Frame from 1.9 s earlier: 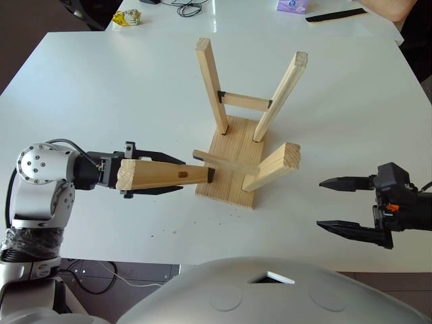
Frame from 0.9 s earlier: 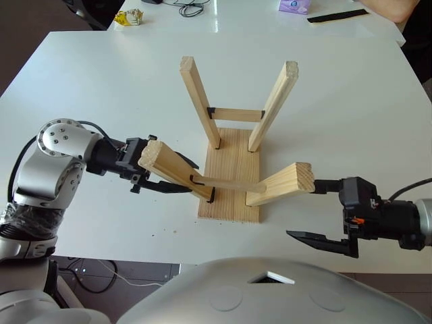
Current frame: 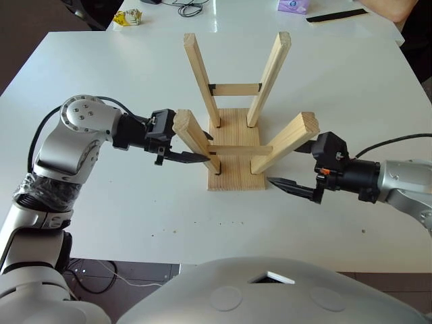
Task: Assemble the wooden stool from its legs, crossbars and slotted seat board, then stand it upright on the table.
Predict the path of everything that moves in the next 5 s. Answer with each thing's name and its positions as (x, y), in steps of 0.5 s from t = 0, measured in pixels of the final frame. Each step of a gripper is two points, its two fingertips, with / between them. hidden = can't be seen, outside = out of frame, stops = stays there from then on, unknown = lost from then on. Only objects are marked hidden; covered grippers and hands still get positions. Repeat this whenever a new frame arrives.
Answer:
wooden stool: (240, 124) (243, 113) (225, 119) (238, 127) (241, 127) (242, 126) stops
left gripper: (213, 139)/(211, 159) (217, 128)/(215, 147) (197, 153)/(202, 173) (194, 144)/(204, 169) (166, 99)/(186, 121) (161, 22)/(188, 36) (185, 3)/(220, 18) (184, 0)/(220, 3) (197, 18)/(230, 23) (199, 38)/(226, 43) (238, 44)/(266, 48)
right gripper: (278, 144)/(267, 178) (279, 132)/(267, 163) (270, 142)/(252, 178) (294, 136)/(277, 168) (331, 132)/(305, 157) (375, 26)/(327, 32) (327, 0)/(277, 0) (342, 0)/(294, 0) (321, 21)/(281, 20) (315, 47)/(282, 48) (306, 60)/(276, 58)

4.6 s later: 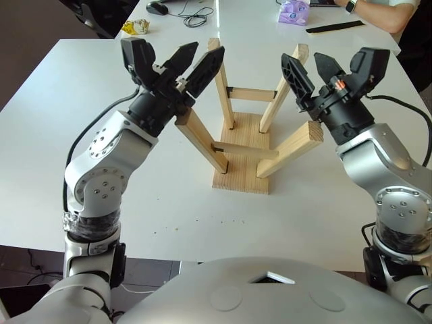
wooden stool: (247, 126) (243, 124) (239, 119) (238, 119) (240, 119) (243, 115) (248, 110) (252, 111) (259, 112) (261, 113) (265, 109)
left gripper: (198, 43)/(224, 47) (248, 45)/(276, 49) (247, 0)/(279, 0) (113, 21)/(140, 43) (178, 124)/(183, 151) (195, 117)/(203, 144) (197, 122)/(203, 148) (201, 115)/(205, 142) (205, 112)/(209, 139) (208, 113)/(211, 139) (216, 109)/(219, 132)
right gripper: (315, 53)/(283, 54) (304, 62)/(274, 59) (328, 54)/(299, 47) (350, 147)/(322, 163) (286, 146)/(266, 175) (275, 144)/(256, 171) (280, 132)/(263, 155) (277, 135)/(265, 155) (271, 142)/(263, 161) (270, 143)/(263, 163) (273, 138)/(266, 157)

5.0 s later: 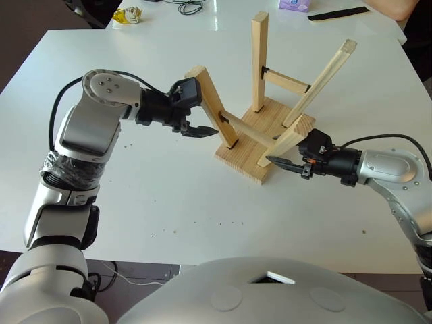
wooden stool: (265, 109) (278, 112) (288, 122) (287, 130) (284, 131) (285, 131) (285, 131) (284, 130) (286, 130) (289, 132) (286, 128)
left gripper: (216, 109)/(219, 132) (231, 108)/(232, 137) (244, 124)/(241, 158) (239, 143)/(233, 178) (229, 151)/(222, 184) (238, 147)/(235, 180) (248, 145)/(248, 174) (253, 147)/(254, 169) (256, 148)/(258, 167) (262, 148)/(263, 169) (263, 146)/(264, 165)
right gripper: (273, 138)/(266, 157) (290, 153)/(281, 173) (310, 158)/(304, 182) (318, 145)/(312, 172) (328, 132)/(321, 159) (351, 70)/(337, 103) (327, 48)/(315, 83) (267, 76)/(266, 108) (255, 121)/(261, 148) (257, 125)/(261, 154) (274, 70)/(271, 104)

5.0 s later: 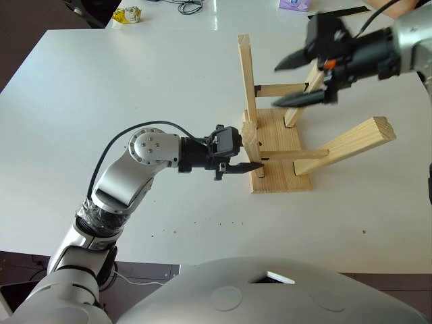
wooden stool: (286, 128) (259, 111) (258, 103) (258, 102) (259, 103) (256, 104) (253, 104) (254, 107) (257, 109) (261, 114) (267, 120)
left gripper: (263, 146)/(264, 165) (238, 132)/(244, 150) (236, 121)/(242, 141) (221, 118)/(230, 143) (166, 118)/(186, 135) (162, 102)/(187, 115) (158, 86)/(188, 95) (176, 95)/(202, 107) (199, 111)/(221, 126) (208, 118)/(226, 136) (207, 120)/(222, 141)
right gripper: (274, 70)/(271, 104) (344, 101)/(323, 117) (337, 101)/(313, 117) (357, 99)/(329, 112) (400, 102)/(366, 110) (384, 105)/(350, 112) (368, 107)/(333, 114) (355, 98)/(322, 104) (344, 86)/(312, 91) (337, 104)/(309, 112) (332, 142)/(310, 156)

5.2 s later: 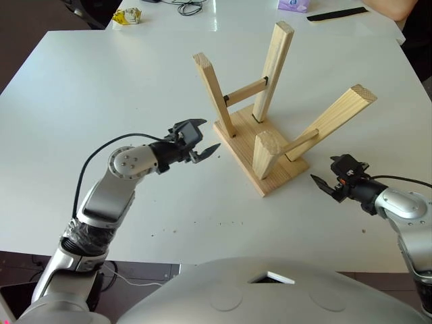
wooden stool: (269, 123) (269, 123) (264, 126) (257, 129) (250, 132) (248, 136) (246, 139) (245, 143) (243, 146) (244, 142) (246, 137)
left gripper: (207, 121)/(221, 143) (196, 78)/(209, 101) (195, 91)/(206, 114) (196, 118)/(206, 141) (197, 144)/(206, 167) (191, 152)/(197, 168) (185, 160)/(187, 168) (184, 168)/(185, 173) (186, 176)/(187, 182) (184, 181)/(185, 188) (181, 182)/(181, 190)
right gripper: (331, 157)/(311, 174) (312, 169)/(298, 190) (308, 166)/(295, 186) (308, 160)/(295, 178) (307, 154)/(294, 169) (304, 165)/(294, 177) (301, 176)/(294, 184) (299, 183)/(293, 190) (296, 187)/(291, 194) (304, 184)/(300, 193) (315, 179)/(310, 189)

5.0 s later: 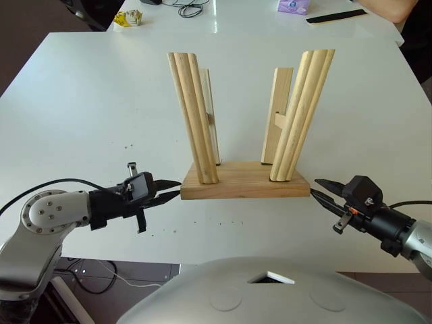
wooden stool: (246, 136) (250, 142) (254, 150) (254, 150) (255, 149) (260, 147) (259, 148) (258, 149) (257, 149) (256, 146) (254, 144)
left gripper: (182, 184)/(181, 192) (177, 159)/(179, 167) (176, 179)/(178, 190) (184, 182)/(186, 197) (195, 187)/(196, 202) (199, 180)/(200, 196) (202, 180)/(202, 199) (204, 180)/(203, 202) (206, 181)/(205, 203) (205, 183)/(205, 200) (205, 185)/(205, 197)
right gripper: (315, 180)/(310, 190) (320, 169)/(316, 181) (326, 187)/(317, 200) (313, 182)/(305, 199) (302, 188)/(293, 205) (300, 187)/(292, 205) (299, 187)/(292, 207) (298, 186)/(292, 209) (298, 186)/(292, 211) (298, 187)/(293, 206) (298, 188)/(294, 201)

